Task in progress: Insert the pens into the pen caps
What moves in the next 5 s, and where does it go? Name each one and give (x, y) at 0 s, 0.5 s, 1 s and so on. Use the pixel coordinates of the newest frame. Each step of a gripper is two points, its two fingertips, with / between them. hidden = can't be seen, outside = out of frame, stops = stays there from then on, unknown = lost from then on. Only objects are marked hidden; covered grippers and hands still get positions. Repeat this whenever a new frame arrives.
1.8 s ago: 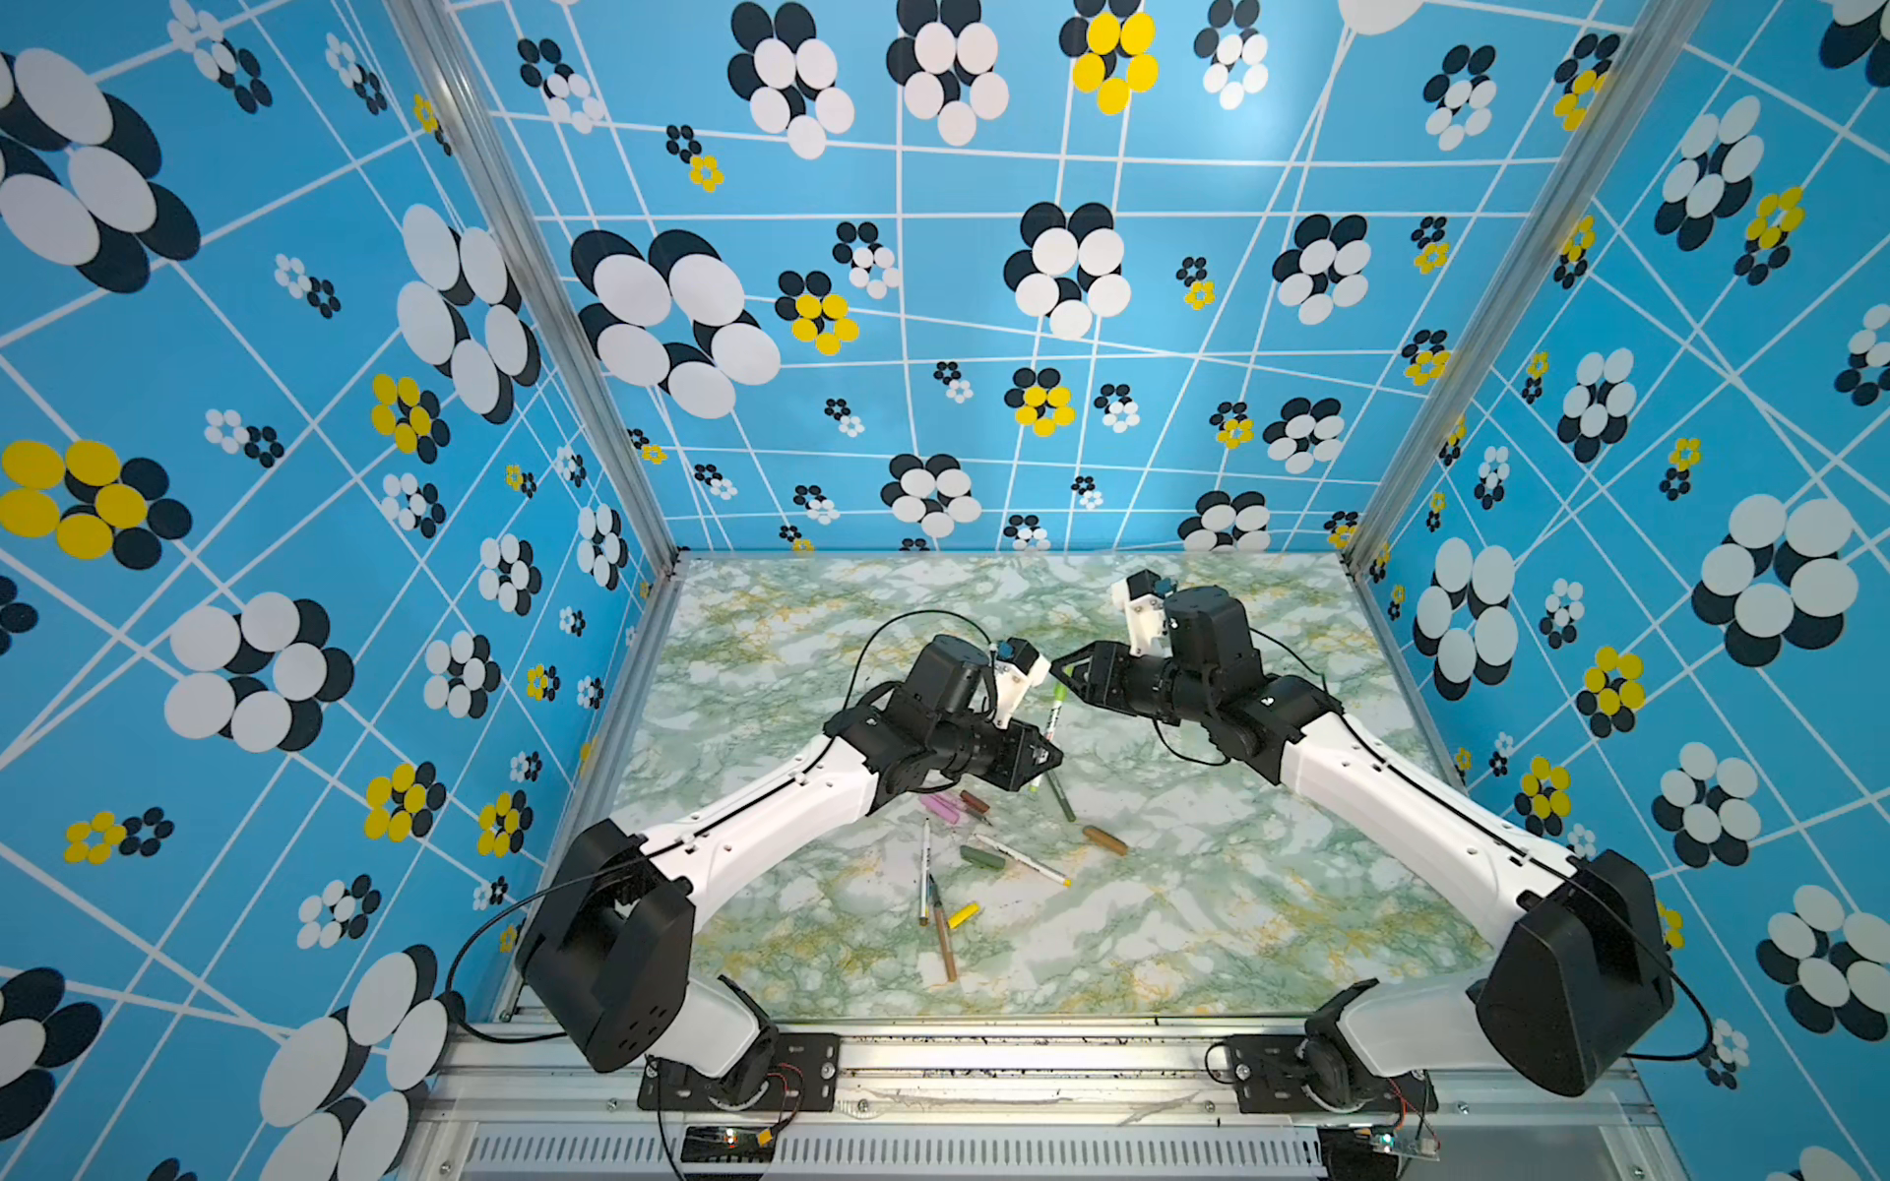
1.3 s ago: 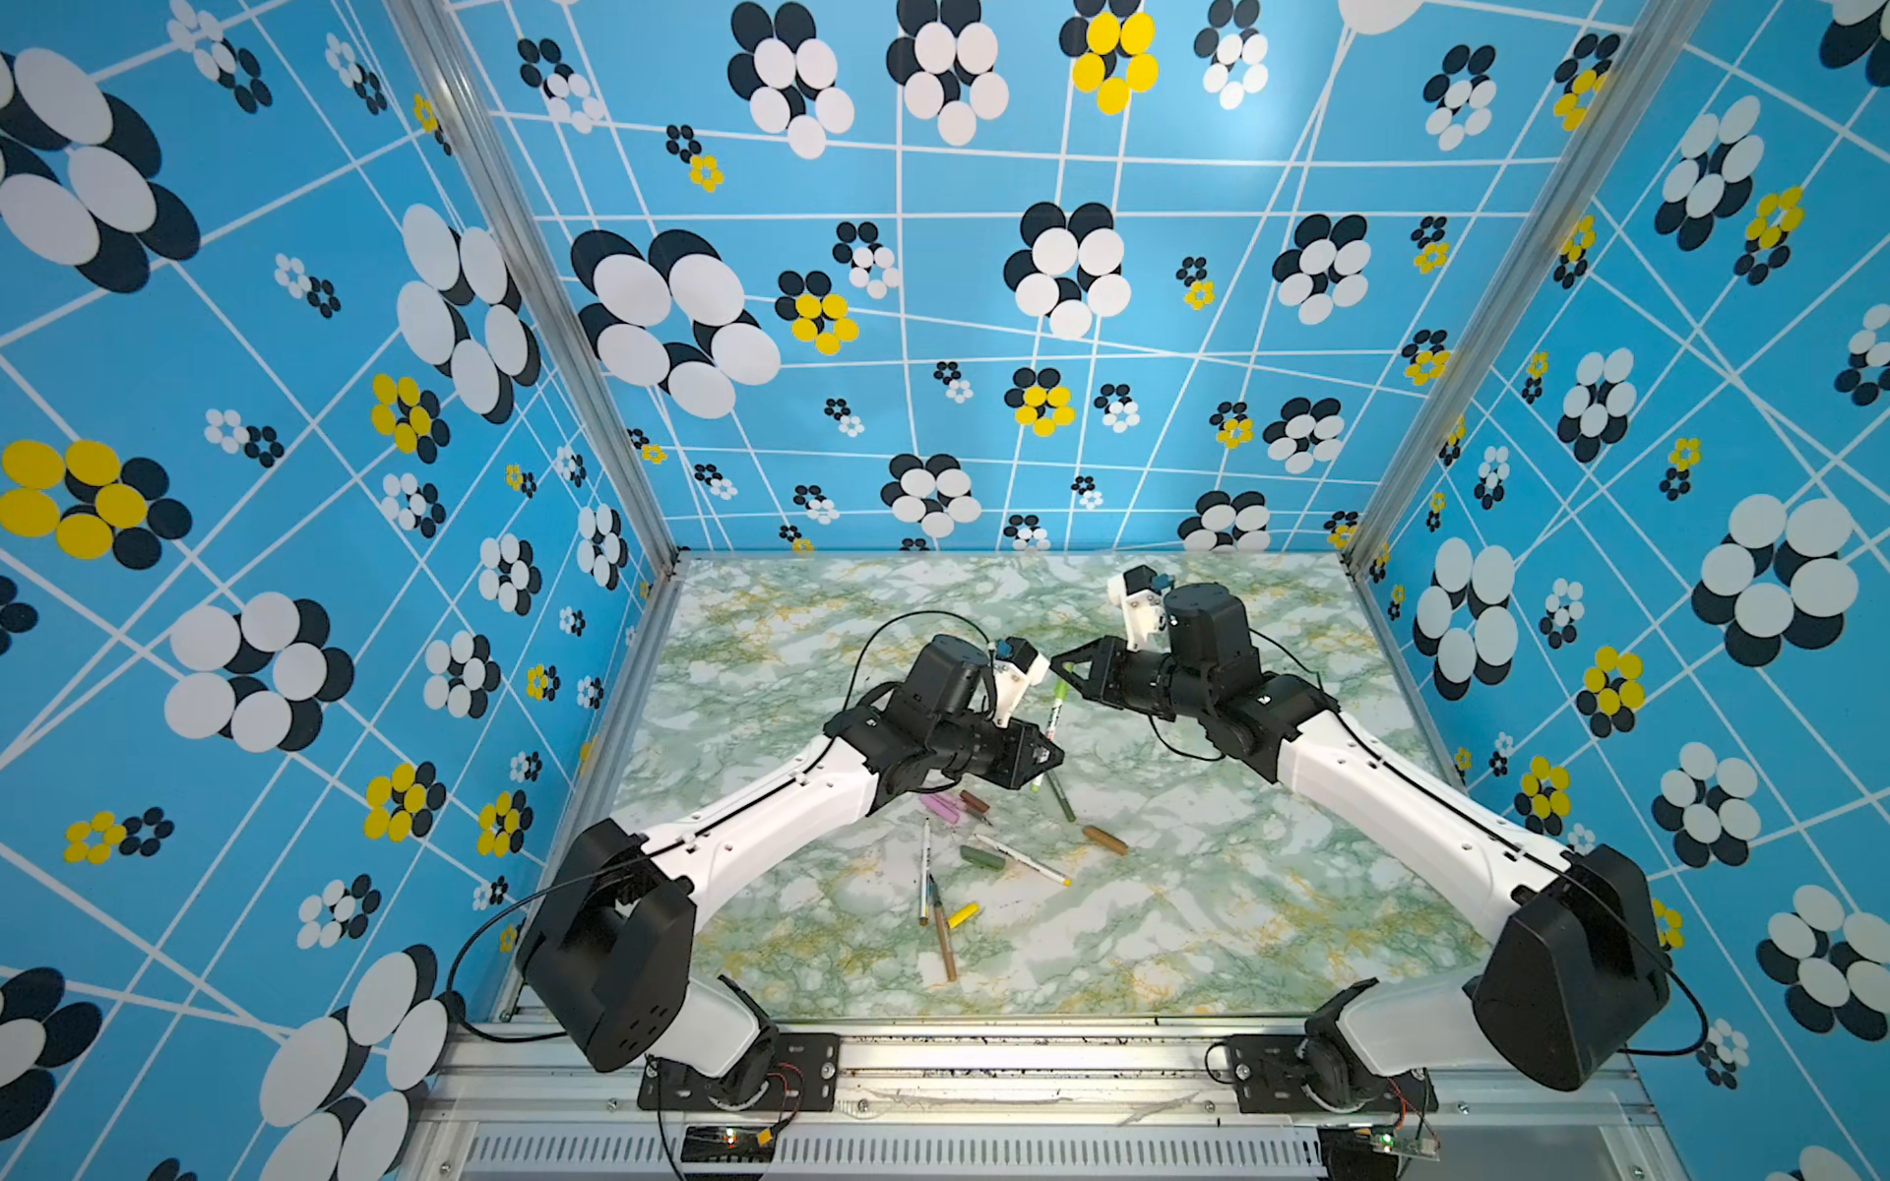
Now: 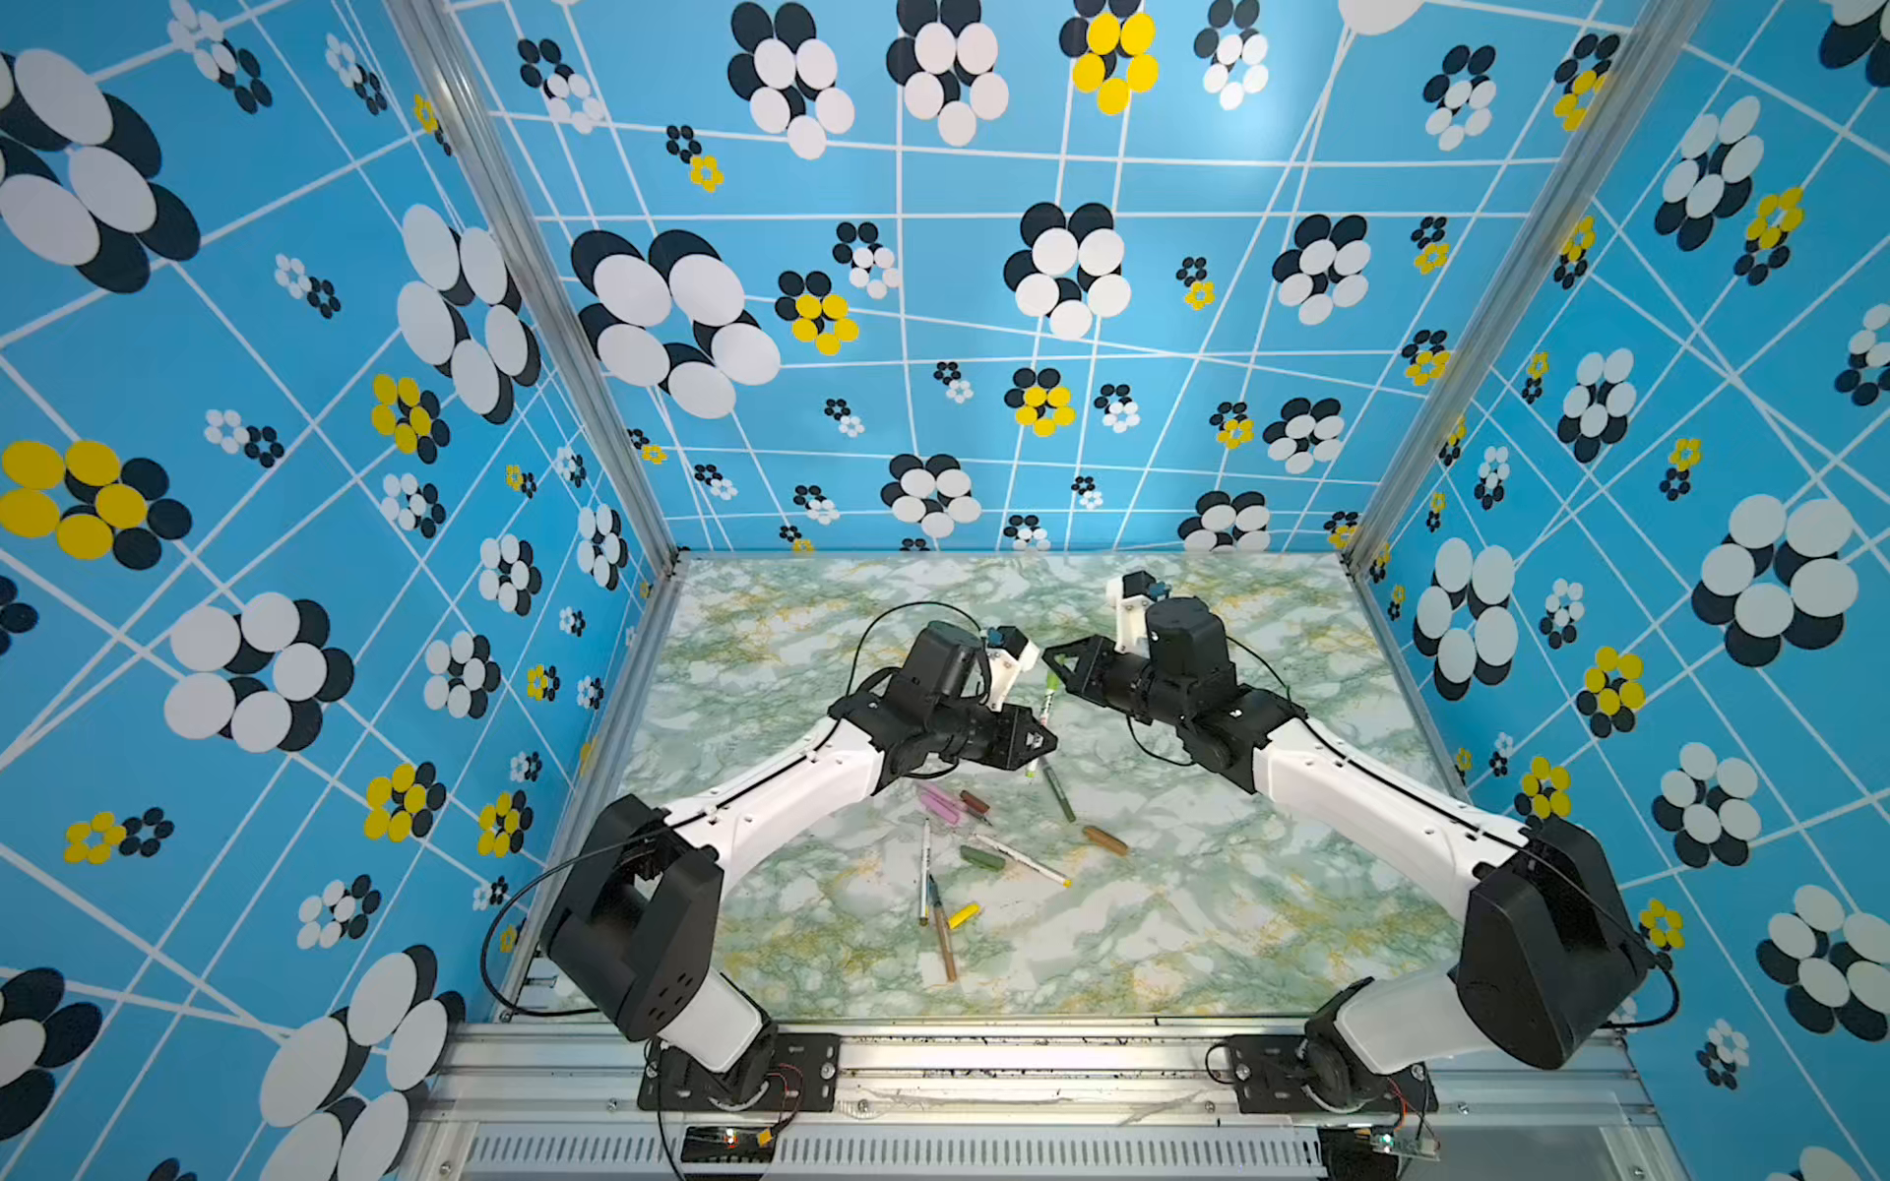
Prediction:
white pen: (1043, 715) (1040, 720) (1041, 713) (1042, 707) (1043, 706) (1044, 704) (1068, 710) (1115, 724) (1135, 734) stops
robot's left gripper: (1050, 740)/(1055, 741) (1048, 748)/(1053, 749) (1054, 741)/(1058, 741) (1055, 734)/(1059, 735) (1053, 731)/(1058, 731) (1053, 731)/(1058, 731) (1026, 732)/(1056, 736) (984, 739)/(1020, 748) stops
robot's right gripper: (1046, 655)/(1050, 656) (1055, 621)/(1076, 631) (1047, 674)/(1066, 680) (1034, 692)/(1048, 696) (1037, 695)/(1041, 696) (1031, 700)/(1035, 701) (1064, 687)/(1069, 688) (1123, 720)/(1129, 721) (1133, 728)/(1140, 727) stops

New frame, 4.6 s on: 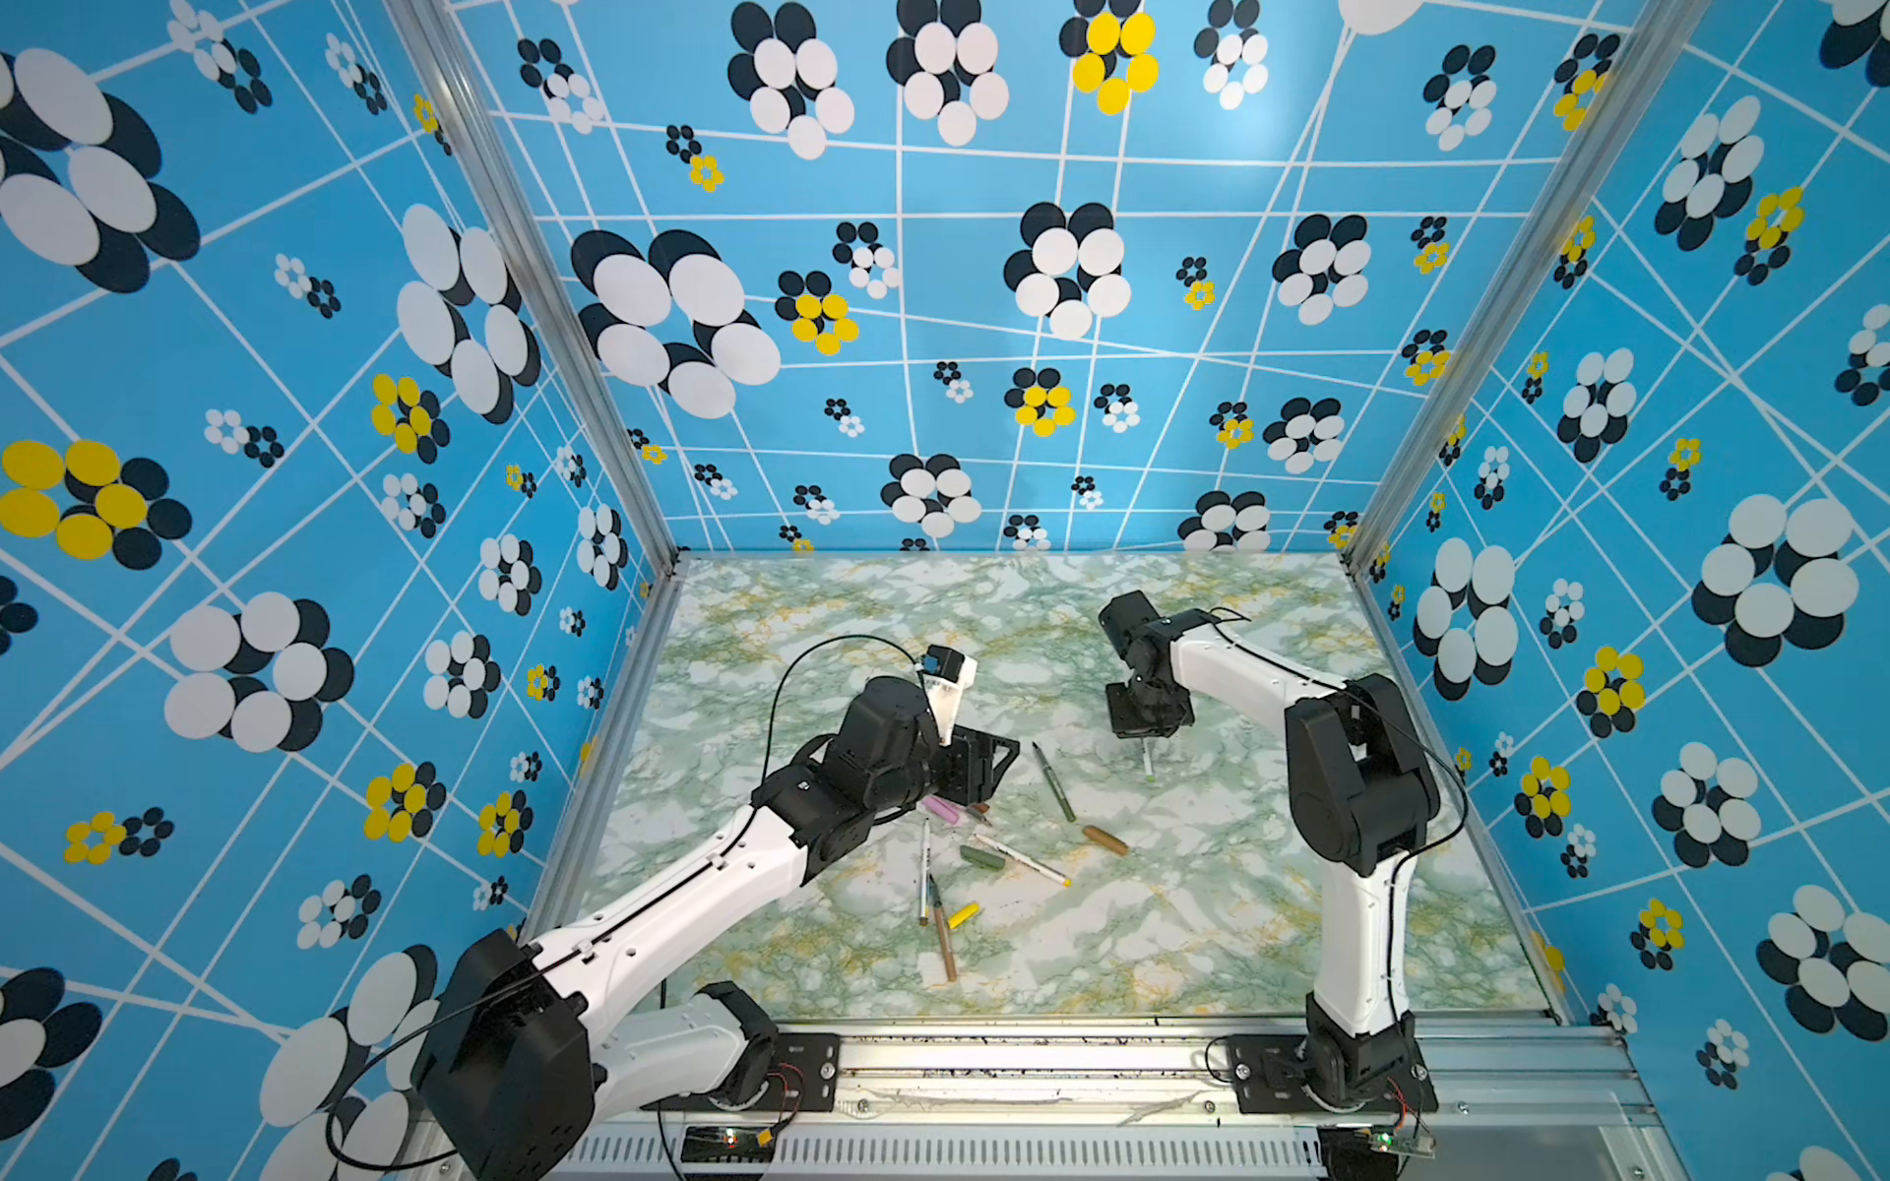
dark green pen: (1054, 782) (1054, 782) (1054, 782) (1054, 782) (1054, 782) (1054, 782) (1047, 769) (1008, 712) (975, 691) (962, 706) (960, 706)
robot's left gripper: (980, 738)/(1018, 749) (980, 738)/(1018, 749) (980, 738)/(1018, 749) (948, 749)/(989, 757) (926, 759)/(967, 762) (919, 755)/(970, 758) (902, 760)/(960, 759) (913, 766)/(961, 763) (939, 764)/(978, 762) (966, 740)/(993, 737) (977, 736)/(989, 735)
robot's right gripper: (1139, 731)/(1144, 730) (1136, 735)/(1147, 734) (1131, 727)/(1155, 725) (1060, 739)/(1088, 732) (1047, 784)/(1073, 774) (1043, 782)/(1060, 776) (1043, 774)/(1049, 772) (999, 683)/(1004, 683) (969, 688)/(973, 689) (957, 702)/(961, 703) (955, 702)/(959, 703)

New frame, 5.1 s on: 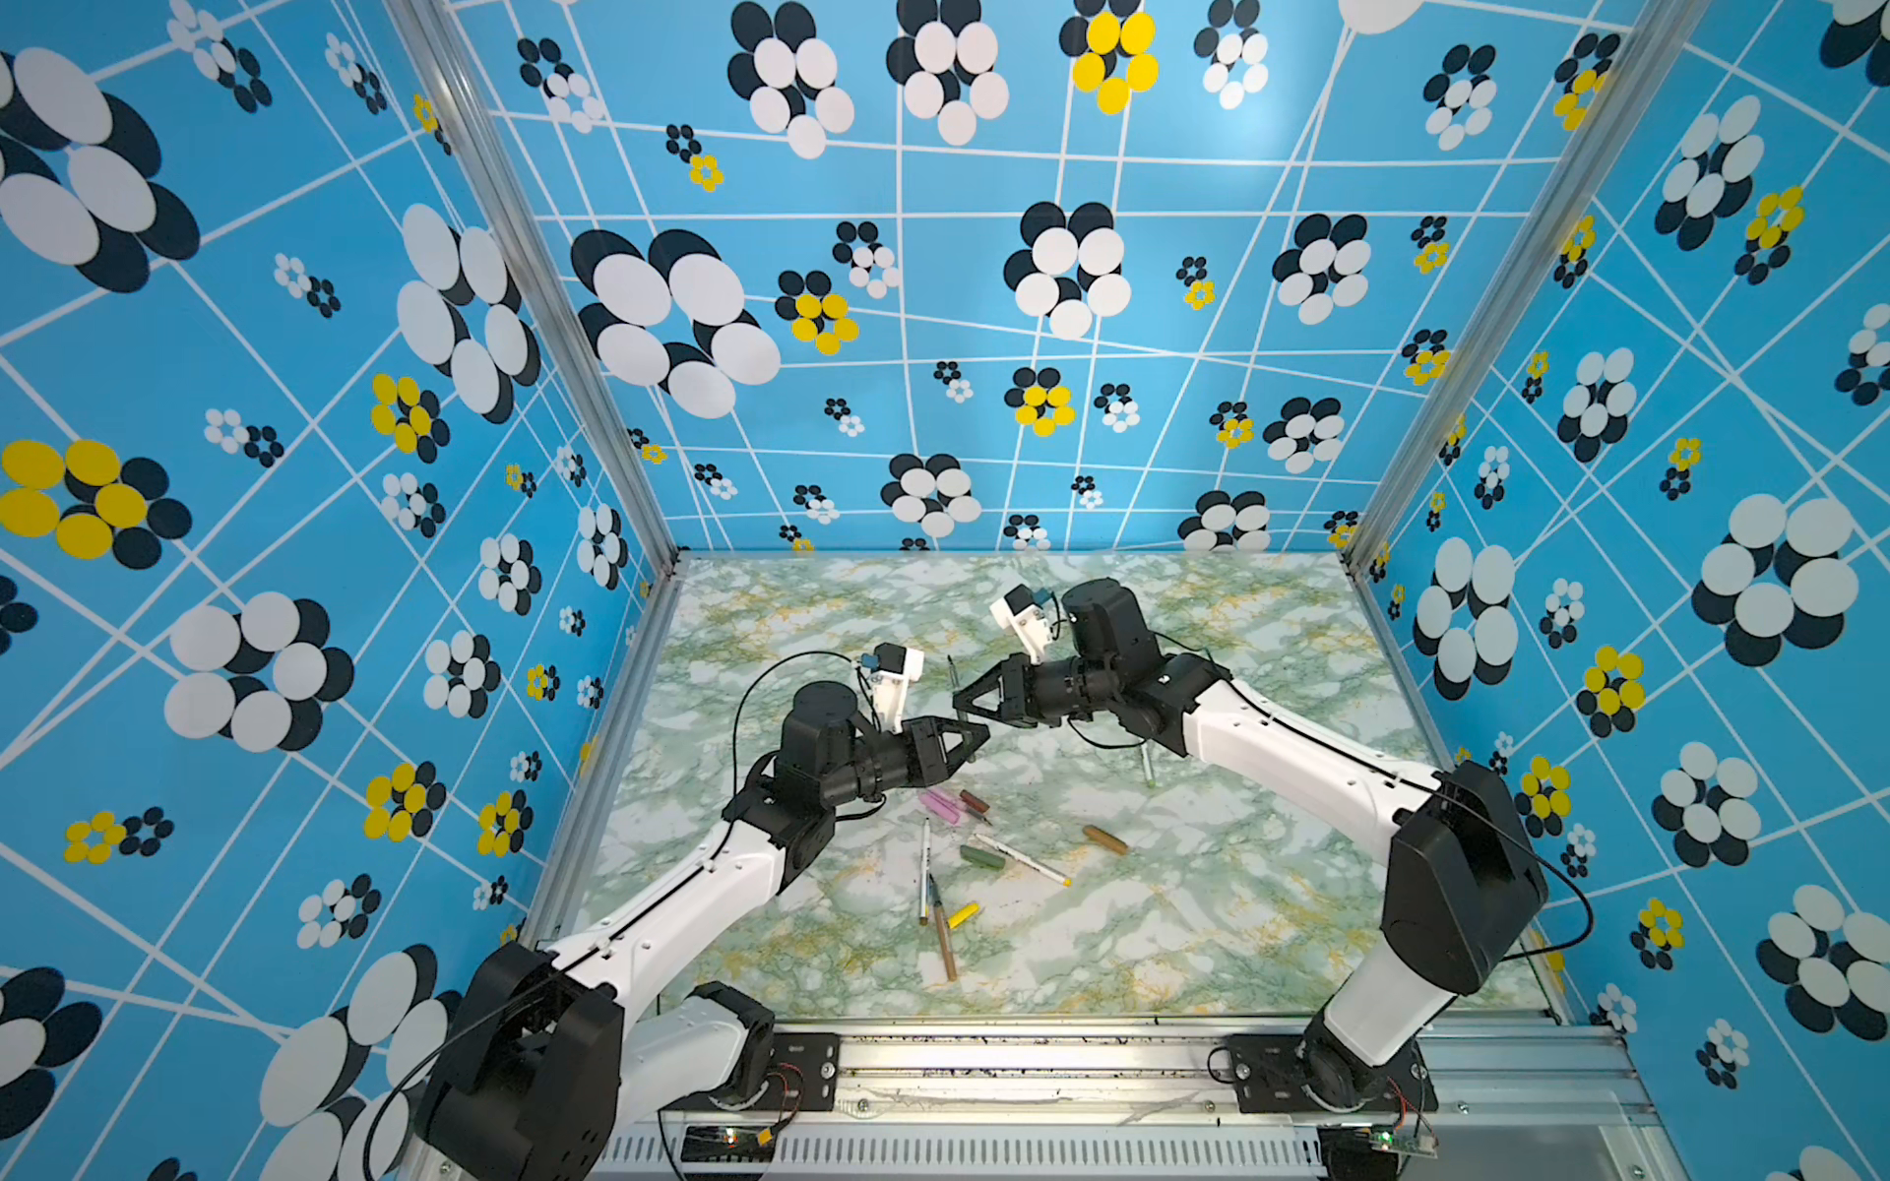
dark green pen: (960, 706) (947, 706) (882, 716) (836, 730) (834, 736) (835, 738) (836, 736) (836, 735) (849, 737) (931, 754) (992, 763)
dark green pen cap: (983, 856) (983, 856) (983, 856) hidden hidden hidden hidden hidden hidden (1063, 685) (1051, 678)
robot's left gripper: (978, 734)/(988, 733) (972, 737)/(976, 736) (893, 750)/(898, 748) (853, 768)/(860, 766) (852, 774)/(858, 772) (856, 770)/(862, 768) (858, 769)/(863, 768) (856, 769)/(862, 767) (863, 770)/(869, 768) (951, 793)/(956, 793) (1001, 801)/(1007, 802)
robot's right gripper: (955, 702)/(959, 703) (955, 704)/(964, 706) (976, 758)/(993, 753) (973, 867)/(987, 851) (965, 862)/(978, 845) (969, 866)/(981, 851) (968, 870)/(976, 859) (967, 868)/(972, 862) (969, 821)/(975, 816) (1042, 689)/(1049, 689) (1048, 662)/(1054, 665)

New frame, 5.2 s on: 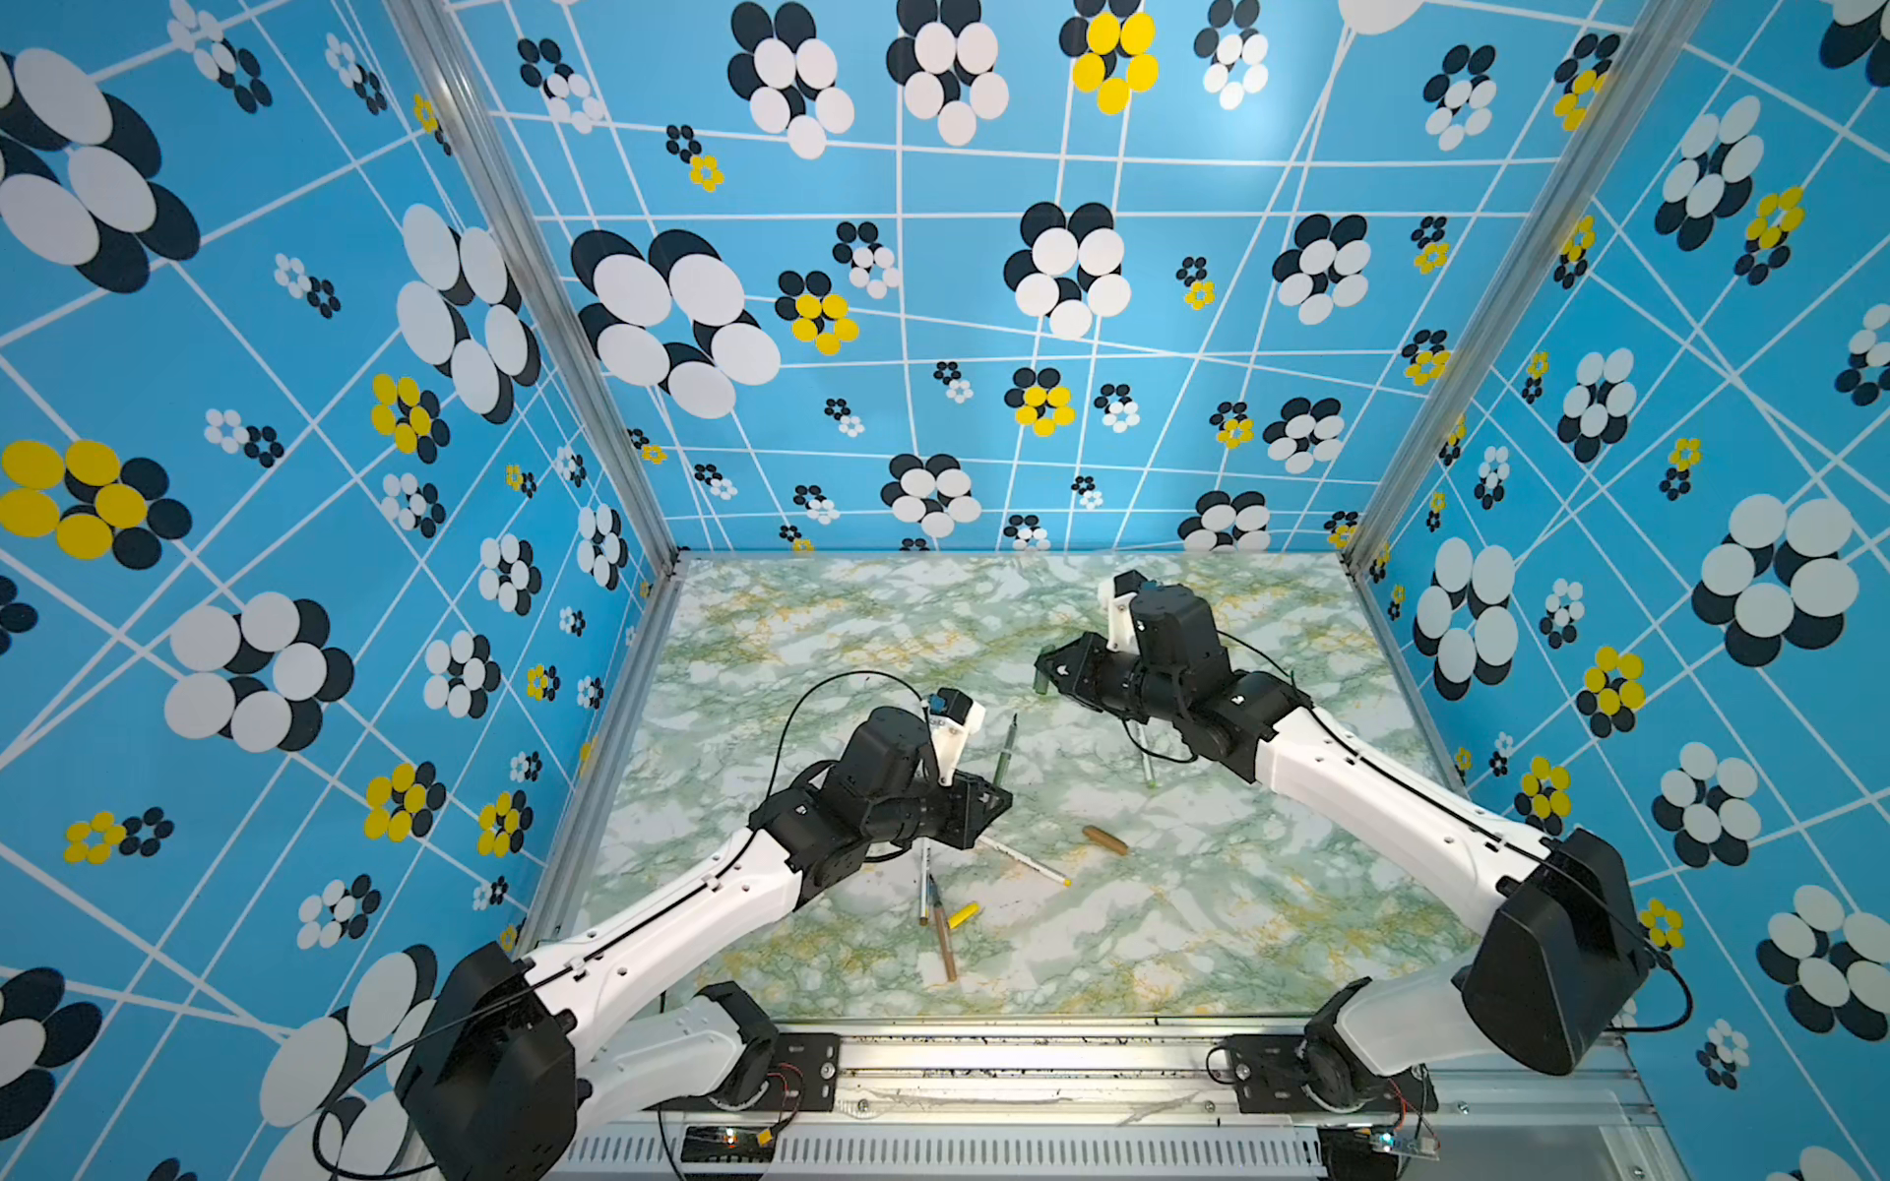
dark green pen: (1001, 762) (1001, 758) (1001, 755) (1000, 753) (997, 755) (992, 752) (986, 745) (980, 738) (975, 729) (979, 718) (988, 708)
dark green pen cap: (1043, 673) (1030, 679) (1020, 683) (1015, 687) (1009, 698) (1003, 701) (996, 698) (989, 695) (984, 692) (988, 682) (994, 670)
robot's left gripper: (1005, 800)/(1011, 801) (1006, 797)/(1012, 799) (1006, 797)/(1012, 798) (1004, 794)/(1009, 796) (1002, 791)/(1007, 793) (1001, 787)/(1006, 788) (993, 769)/(999, 770) (988, 757)/(994, 758) (980, 749)/(986, 750) (986, 741)/(992, 742) (993, 736)/(998, 737)
robot's right gripper: (1040, 661)/(1045, 664) (1024, 668)/(1030, 672) (1015, 673)/(1020, 676) (1013, 675)/(1017, 678) (1007, 686)/(1012, 689) (1003, 690)/(1008, 692) (989, 693)/(994, 695) (984, 683)/(990, 685) (978, 681)/(983, 683) (982, 675)/(987, 677) (992, 664)/(997, 667)

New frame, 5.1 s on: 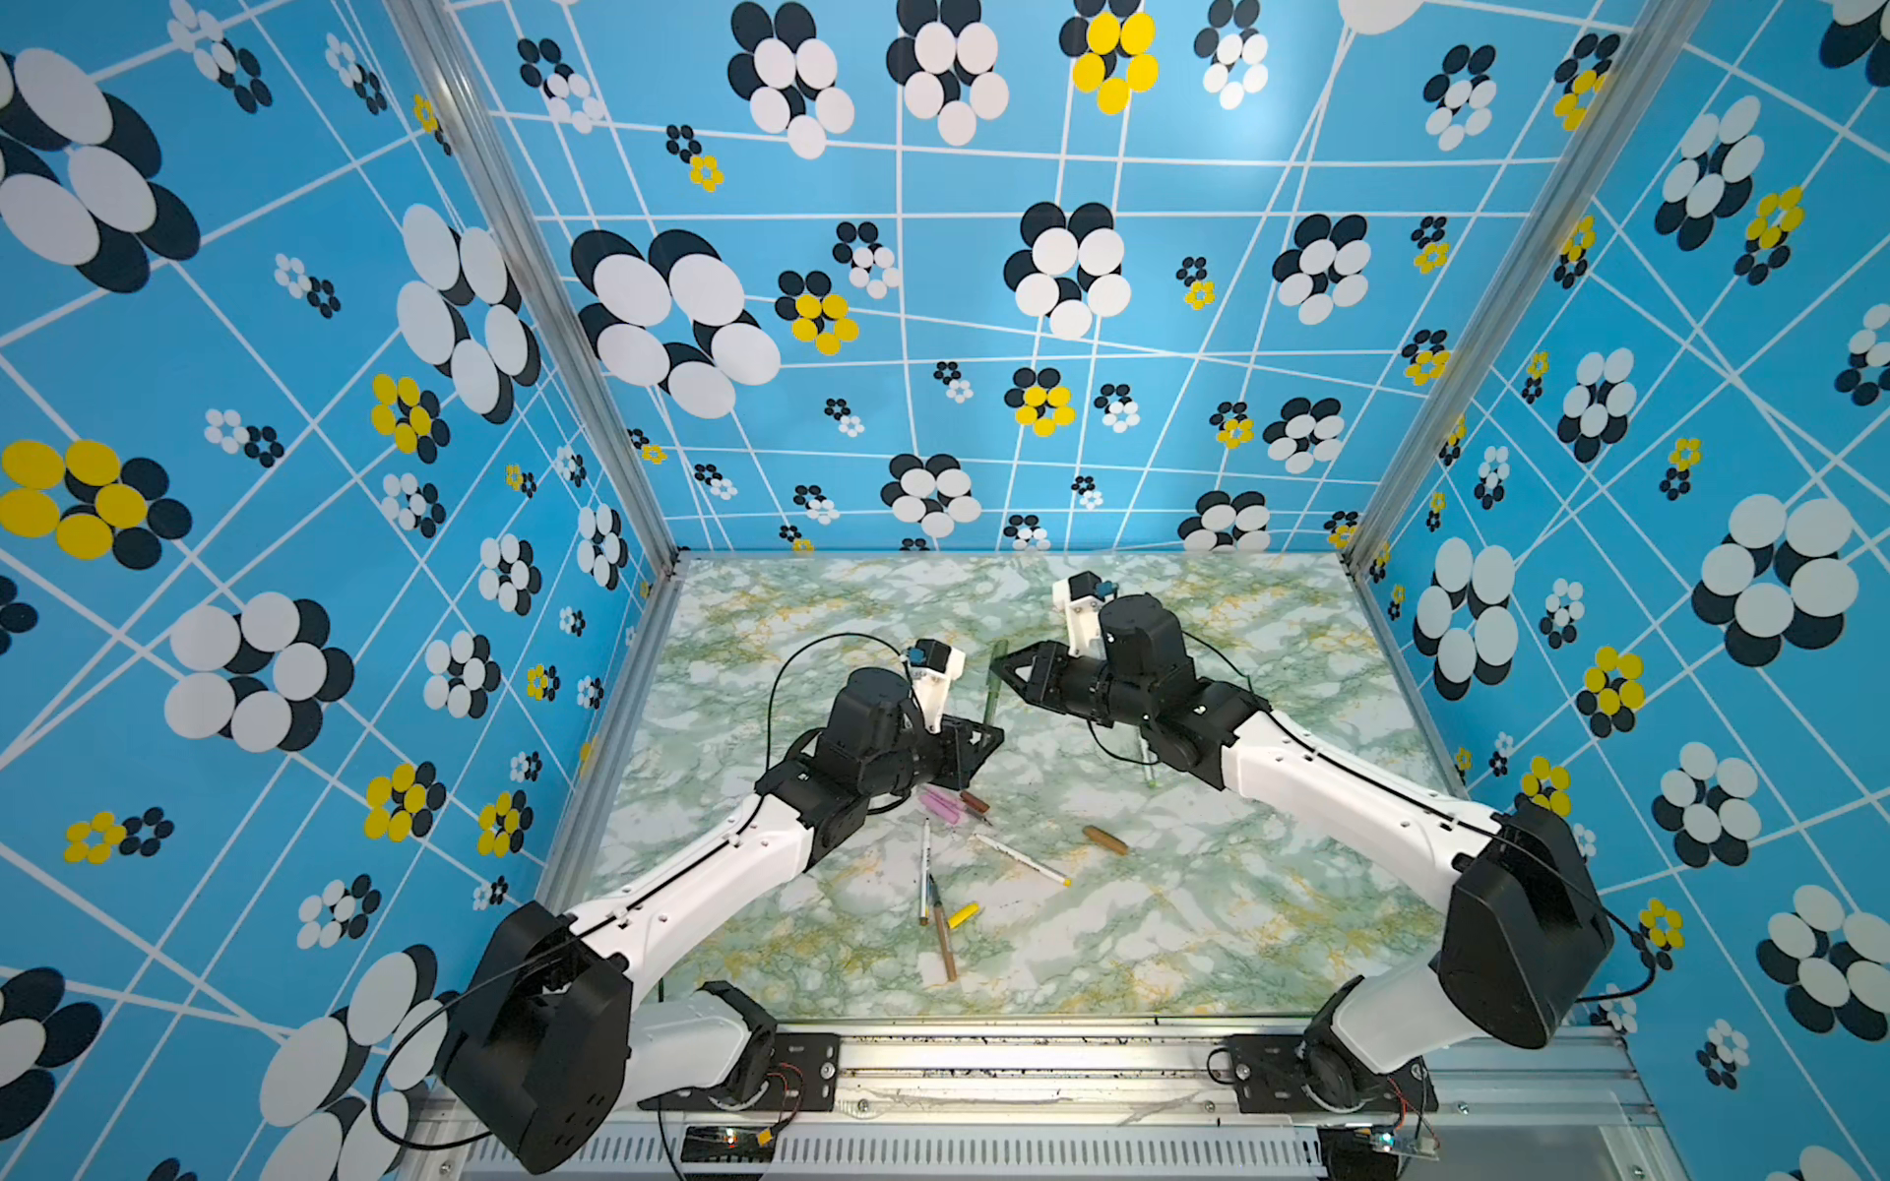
dark green pen: (989, 706) (1001, 706) (1023, 704) (1038, 703) (1043, 703) (1059, 715) (1093, 744) (1106, 757) stops
dark green pen cap: (995, 667) (1007, 667) (1029, 664) (1044, 661) (1049, 661) (1063, 673) (1093, 703) hidden hidden hidden hidden
robot's left gripper: (996, 734)/(1001, 735) (1010, 735)/(1015, 736) (1044, 729)/(1049, 730) (1048, 732)/(1053, 733) (1053, 733)/(1058, 734) (1035, 730)/(1063, 735) (1001, 744)/(1033, 751) stops
robot's right gripper: (995, 665)/(1004, 668) (1027, 667)/(1046, 670) (1032, 711)/(1051, 713) (1031, 708)/(1042, 709) (1034, 704)/(1039, 705) (1058, 701)/(1065, 702) (1088, 742)/(1094, 743) (1099, 756)/(1106, 755) (1116, 758)/(1123, 758) stops

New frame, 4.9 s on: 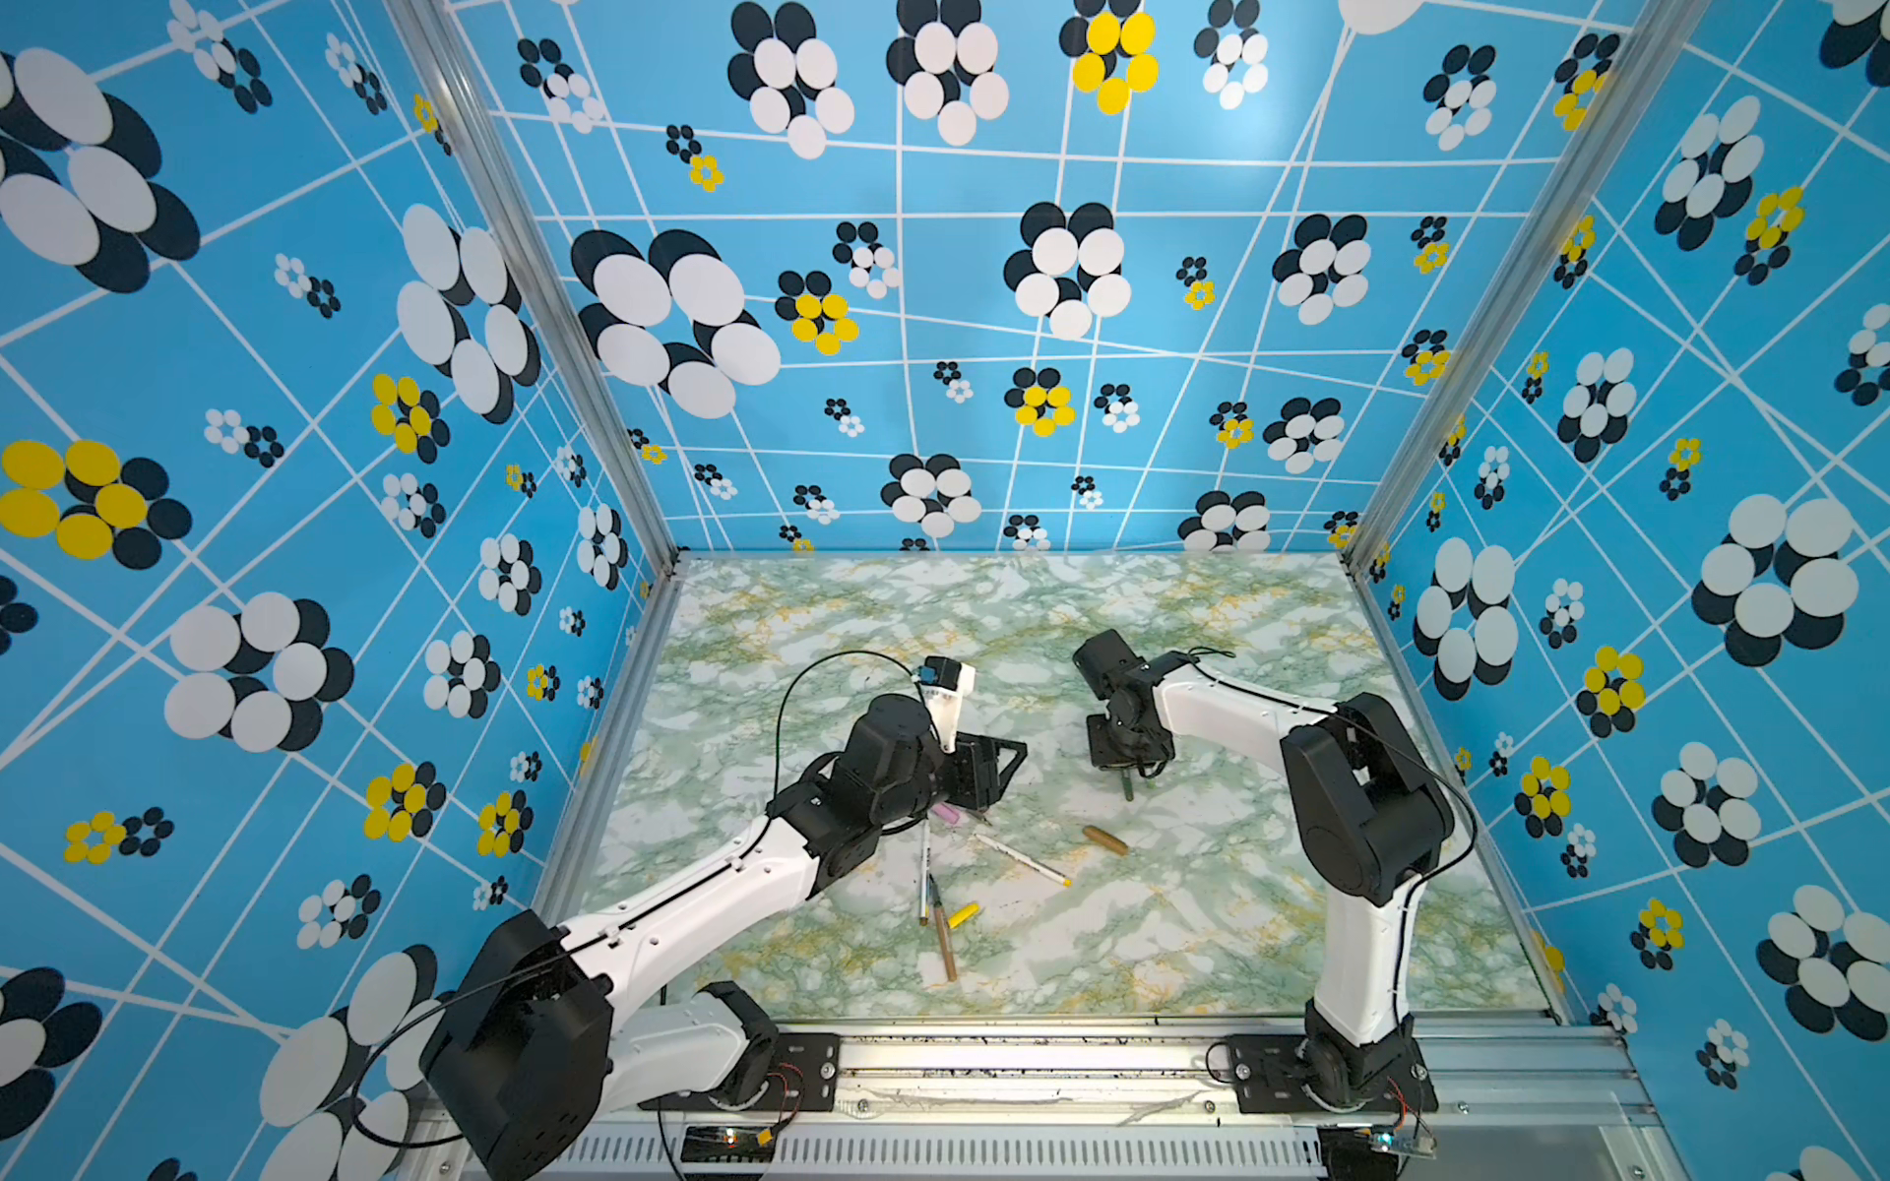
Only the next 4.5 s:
brown pen: (942, 927) (942, 927) (942, 927) hidden hidden hidden hidden hidden hidden (989, 788)
robot's left gripper: (991, 744)/(1025, 750) (988, 744)/(1022, 750) (950, 752)/(1001, 758) (882, 851)/(933, 824) (906, 962)/(954, 959) (942, 968)/(979, 971) (945, 964)/(964, 966) (950, 960)/(957, 961) (960, 939)/(967, 940) (973, 860)/(980, 861)
robot's right gripper: (1117, 758)/(1128, 757) (1114, 756)/(1132, 754) (1097, 696)/(1124, 695) (1089, 738)/(1116, 735) (1084, 725)/(1110, 722) (1090, 717)/(1117, 714) stops

